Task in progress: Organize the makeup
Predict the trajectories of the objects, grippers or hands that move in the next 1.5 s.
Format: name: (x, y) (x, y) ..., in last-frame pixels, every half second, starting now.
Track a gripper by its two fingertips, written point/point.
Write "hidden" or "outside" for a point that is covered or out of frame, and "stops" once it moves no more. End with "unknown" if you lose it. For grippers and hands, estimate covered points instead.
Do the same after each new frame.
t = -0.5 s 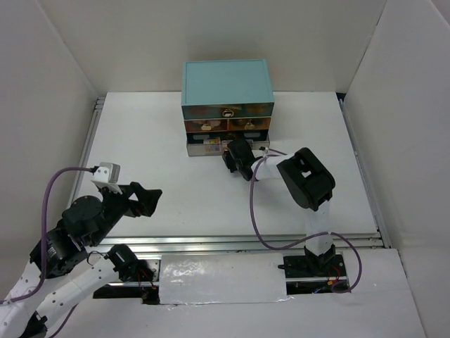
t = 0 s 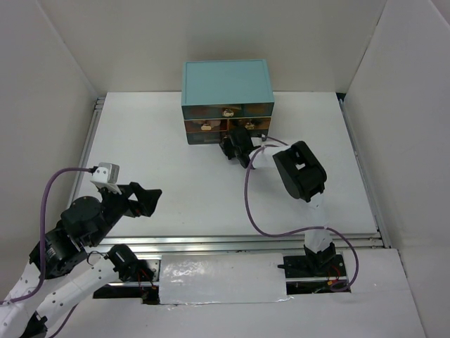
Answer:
robot's left gripper: (138, 185)/(162, 189) (137, 185)/(161, 188) (108, 182)/(136, 172) (78, 197)/(103, 186)
robot's right gripper: (223, 143)/(223, 143) (242, 149)/(242, 149) (289, 134)/(308, 139) (334, 190)/(359, 190)

